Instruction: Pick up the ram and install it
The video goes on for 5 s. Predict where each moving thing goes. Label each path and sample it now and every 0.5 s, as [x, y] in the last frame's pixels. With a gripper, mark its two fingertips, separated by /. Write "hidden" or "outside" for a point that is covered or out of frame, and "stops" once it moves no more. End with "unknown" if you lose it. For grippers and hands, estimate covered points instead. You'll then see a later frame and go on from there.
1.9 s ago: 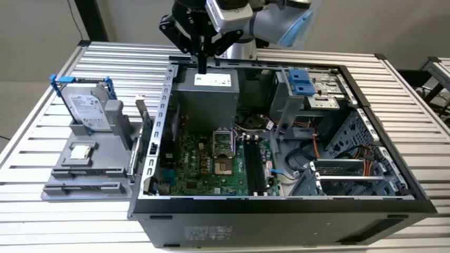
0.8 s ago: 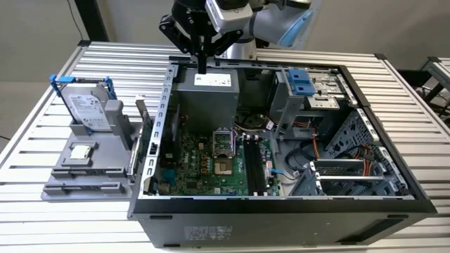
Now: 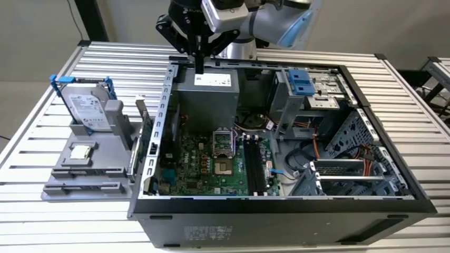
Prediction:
gripper: [201, 71]/[201, 71] [199, 71]/[199, 71] [196, 71]/[196, 71] [193, 70]/[193, 70] [190, 70]/[190, 70] [186, 70]/[186, 70] [183, 70]/[183, 70] [180, 70]/[180, 70] [176, 70]/[176, 70] [174, 70]/[174, 70] [172, 70]/[172, 70]

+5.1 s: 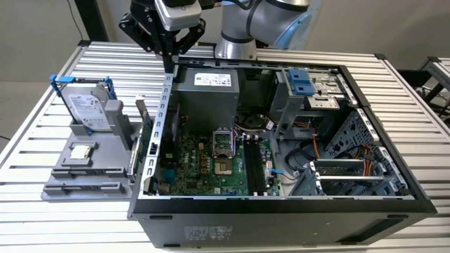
gripper: [171, 70]/[171, 70] [169, 69]/[169, 69] [166, 69]/[166, 69] [163, 69]/[163, 69] [160, 69]/[160, 69] [156, 69]/[156, 69] [153, 68]/[153, 68] [151, 68]/[151, 68] [148, 68]/[148, 68] [145, 68]/[145, 68] [143, 68]/[143, 68]

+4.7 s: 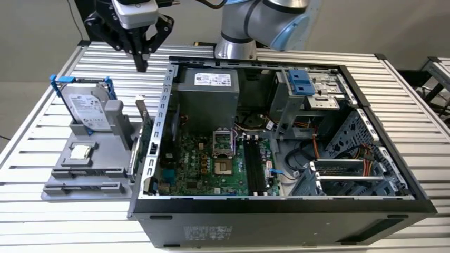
gripper: [144, 68]/[144, 68] [142, 68]/[142, 68] [138, 68]/[138, 68] [133, 67]/[133, 67] [128, 67]/[128, 67] [123, 67]/[123, 67] [117, 67]/[117, 67] [112, 66]/[112, 66] [108, 66]/[108, 66] [105, 66]/[105, 66] [100, 66]/[100, 66]

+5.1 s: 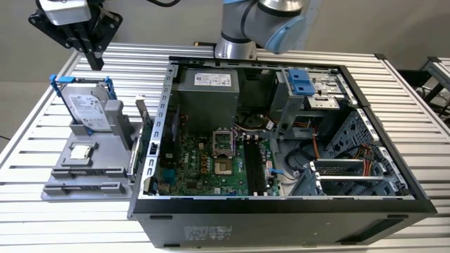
gripper: [99, 66]/[99, 66] [97, 65]/[97, 65] [94, 64]/[94, 64] [91, 63]/[91, 63] [86, 62]/[86, 62] [79, 61]/[79, 61] [71, 61]/[71, 61] [65, 61]/[65, 61] [62, 60]/[62, 60] [58, 60]/[58, 60] [57, 60]/[57, 60]

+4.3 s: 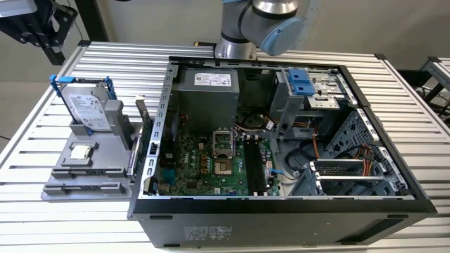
gripper: [59, 60]/[59, 60] [57, 60]/[57, 60] [57, 60]/[57, 60] [56, 60]/[56, 60] [54, 62]/[54, 62] [53, 64]/[53, 64] [53, 65]/[53, 65] [52, 66]/[52, 66] [51, 67]/[51, 67] [50, 69]/[50, 69] [48, 71]/[48, 71]

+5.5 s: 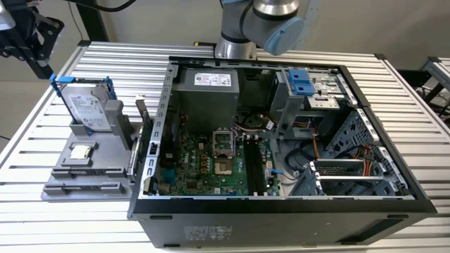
gripper: [47, 74]/[47, 74] [45, 76]/[45, 76] [43, 78]/[43, 78] [42, 81]/[42, 81] [39, 85]/[39, 85] [36, 90]/[36, 90] [33, 94]/[33, 94] [31, 98]/[31, 98] [28, 102]/[28, 102] [25, 107]/[25, 107] [21, 112]/[21, 112]

